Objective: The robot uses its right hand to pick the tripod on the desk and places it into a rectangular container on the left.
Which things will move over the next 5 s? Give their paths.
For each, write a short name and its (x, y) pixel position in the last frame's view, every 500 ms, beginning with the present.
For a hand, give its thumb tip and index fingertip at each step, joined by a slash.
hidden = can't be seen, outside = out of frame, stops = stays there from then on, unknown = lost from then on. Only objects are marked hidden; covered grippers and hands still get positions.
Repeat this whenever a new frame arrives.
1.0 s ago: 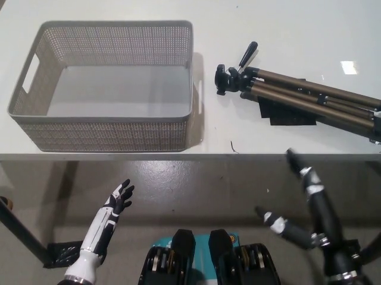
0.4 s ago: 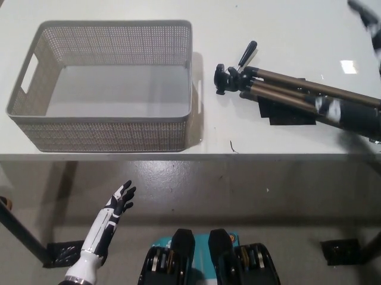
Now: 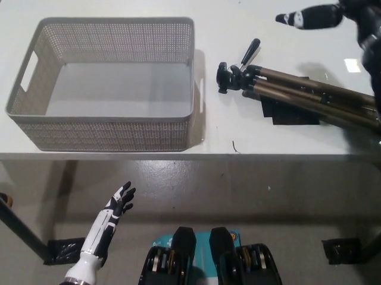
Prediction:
folded bronze and black tripod: (315, 100) (315, 100) (315, 100) (315, 100) (315, 100) (318, 104) (316, 106) (319, 100) (319, 70) (324, 27) (303, 8)
left robot hand: (132, 205)/(130, 182) (132, 205)/(130, 182) (134, 202)/(131, 179) (135, 201)/(132, 178) (135, 201)/(132, 178) (134, 200)/(130, 178) (134, 202)/(130, 179) (134, 203)/(130, 180) (132, 208)/(129, 185) (131, 215)/(127, 192) (131, 220)/(127, 197)
right robot hand: (276, 18)/(318, 0) (280, 59)/(283, 0) (293, 83)/(291, 34) (282, 78)/(270, 33) (276, 112)/(268, 65) (297, 127)/(295, 80) (293, 125)/(298, 81) (289, 114)/(296, 72) (287, 69)/(300, 32) (283, 17)/(307, 0) outside

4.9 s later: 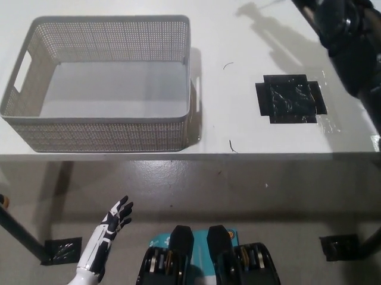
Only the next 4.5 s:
folded bronze and black tripod: (324, 10) (222, 0) (171, 6) (161, 52) (144, 82) (135, 94) stops
left robot hand: (131, 220)/(127, 197) (133, 221)/(130, 198) (137, 221)/(135, 198) (148, 219)/(146, 194) (154, 221)/(153, 196) (157, 221)/(156, 195) (156, 219)/(157, 195) (153, 218)/(154, 195) (147, 214)/(148, 191) (144, 205)/(143, 182)
right robot hand: outside outside (103, 9)/(116, 0) (127, 69)/(116, 21) (100, 94)/(79, 34) outside outside (299, 88)/(335, 3) (296, 161)/(339, 90) (276, 223)/(315, 167)

